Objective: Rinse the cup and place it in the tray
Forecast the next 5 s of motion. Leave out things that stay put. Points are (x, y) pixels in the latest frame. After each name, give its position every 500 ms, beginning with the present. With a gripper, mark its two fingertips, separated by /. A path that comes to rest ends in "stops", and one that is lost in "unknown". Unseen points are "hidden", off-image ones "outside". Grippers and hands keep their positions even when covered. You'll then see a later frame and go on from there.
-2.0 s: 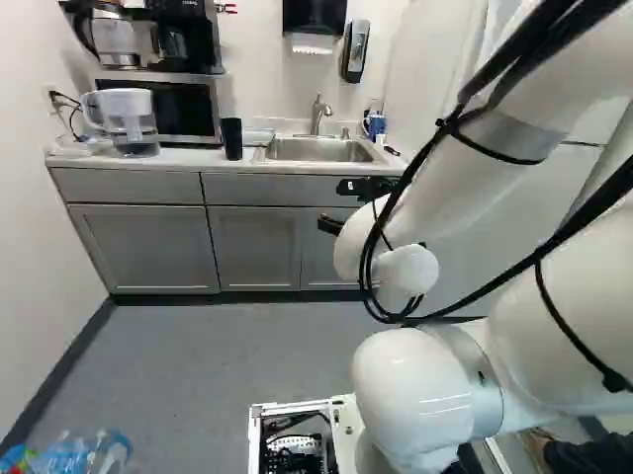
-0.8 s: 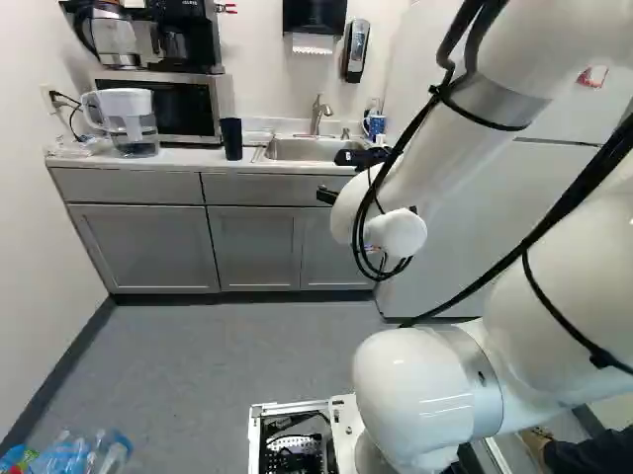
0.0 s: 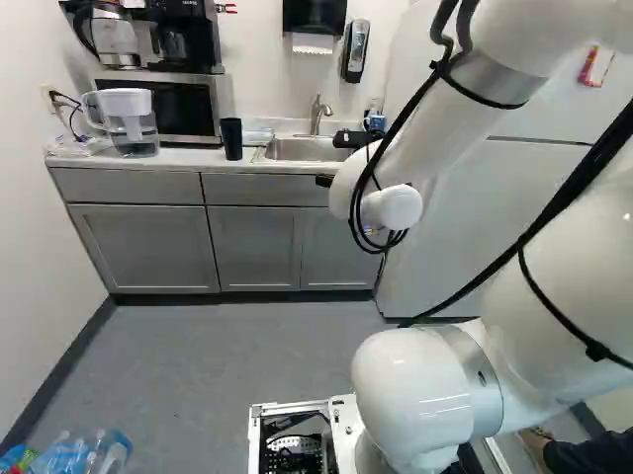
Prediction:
black two-finger gripper: (320, 176)/(375, 181) (320, 167)/(375, 172) (320, 157)/(375, 162) (320, 147)/(375, 152) (320, 137)/(375, 142) (320, 128)/(375, 133) (320, 118)/(375, 123) (320, 110)/(375, 115) (319, 103)/(375, 108) (319, 96)/(375, 101) (319, 89)/(376, 94)

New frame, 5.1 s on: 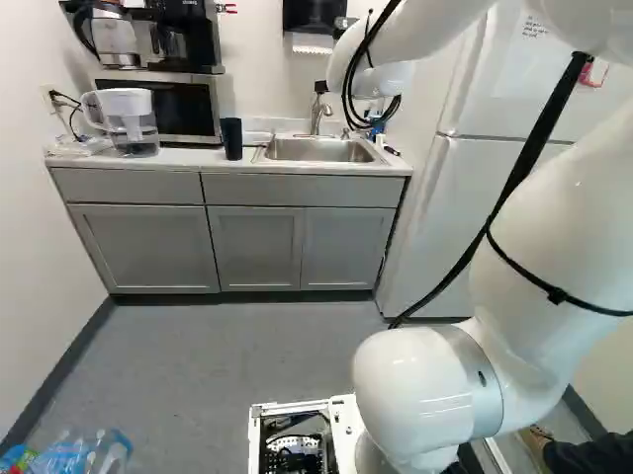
metal faucet handle: (318, 100) (318, 101) (329, 102) (350, 105) (363, 107) (370, 107) stops

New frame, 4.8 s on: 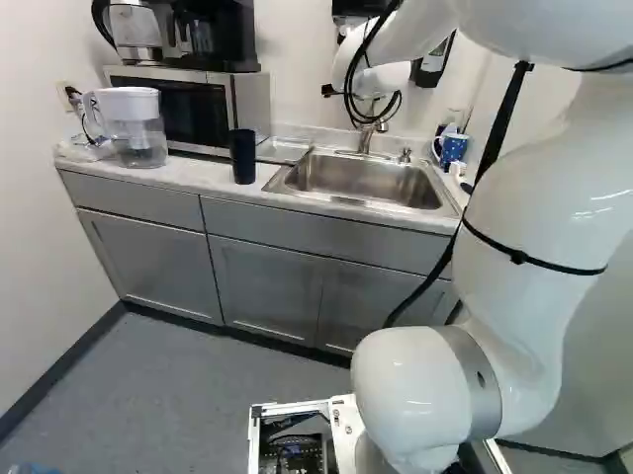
black two-finger gripper: (326, 93)/(375, 98) (331, 99)/(375, 104) (335, 103)/(375, 108) (337, 104)/(376, 109) (338, 103)/(377, 108) (340, 100)/(377, 105) (341, 98)/(378, 103) (340, 98)/(377, 103) (336, 97)/(375, 102) (329, 98)/(371, 102) (323, 102)/(367, 106)

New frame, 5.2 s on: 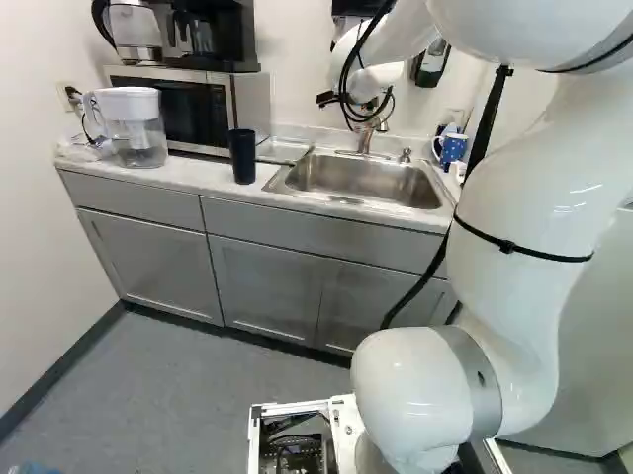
black two-finger gripper: (321, 106)/(366, 110) (321, 119)/(366, 123) (321, 131)/(366, 135) (327, 144)/(370, 147) (335, 151)/(377, 153) (344, 153)/(386, 156) (345, 153)/(388, 156) (336, 149)/(379, 152) (328, 141)/(370, 143) (323, 132)/(362, 133) (318, 122)/(355, 123)

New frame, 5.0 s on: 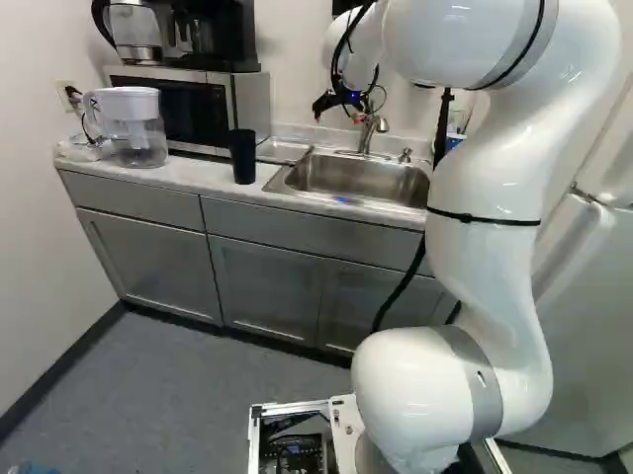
black two-finger gripper: (318, 122)/(355, 123) (324, 120)/(361, 122) (329, 116)/(365, 118) (332, 108)/(368, 111) (333, 103)/(368, 106) (333, 98)/(369, 102) (329, 97)/(365, 101) (322, 104)/(360, 108) (319, 118)/(358, 121) (323, 136)/(363, 138) (333, 148)/(375, 150)

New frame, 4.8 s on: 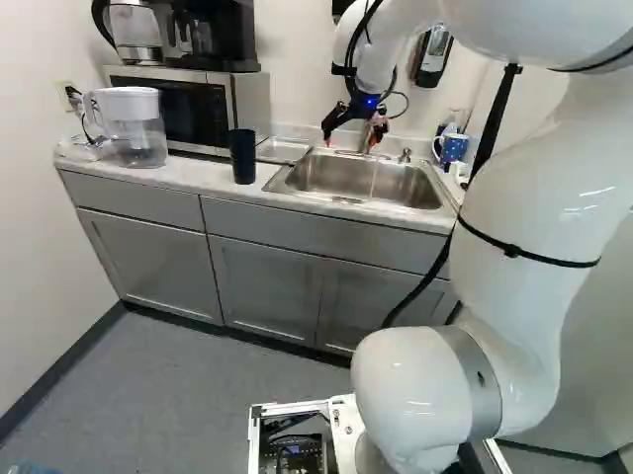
black two-finger gripper: (327, 146)/(369, 148) (341, 151)/(385, 153) (335, 151)/(379, 153) (327, 151)/(372, 153) (311, 151)/(355, 152) (294, 151)/(339, 151) (278, 152)/(322, 149) (261, 153)/(306, 150) (244, 154)/(289, 149) (237, 151)/(281, 146) (229, 154)/(274, 148)

